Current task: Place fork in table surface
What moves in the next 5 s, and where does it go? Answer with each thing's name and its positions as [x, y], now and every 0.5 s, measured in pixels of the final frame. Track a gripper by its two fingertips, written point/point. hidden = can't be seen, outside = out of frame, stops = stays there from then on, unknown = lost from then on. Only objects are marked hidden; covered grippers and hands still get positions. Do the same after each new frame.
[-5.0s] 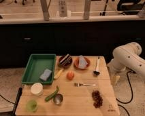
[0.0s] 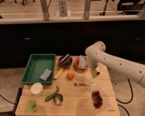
robot's right gripper: [94, 78]/[86, 66] [93, 79]/[85, 67] [92, 79]/[84, 67] [91, 80]/[84, 68] [91, 80]/[83, 68] [91, 80]/[83, 69] [90, 81]/[83, 70] [90, 82]/[82, 71] [89, 83]/[81, 72] [88, 84]/[80, 73] [87, 85]/[80, 74]

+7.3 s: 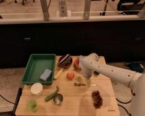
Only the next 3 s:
robot's right gripper: [87, 88]/[80, 76] [86, 89]/[81, 79] [84, 86]/[83, 83] [84, 85]/[83, 84] [83, 85]/[83, 84] [83, 85]/[82, 84] [82, 83]/[82, 82]

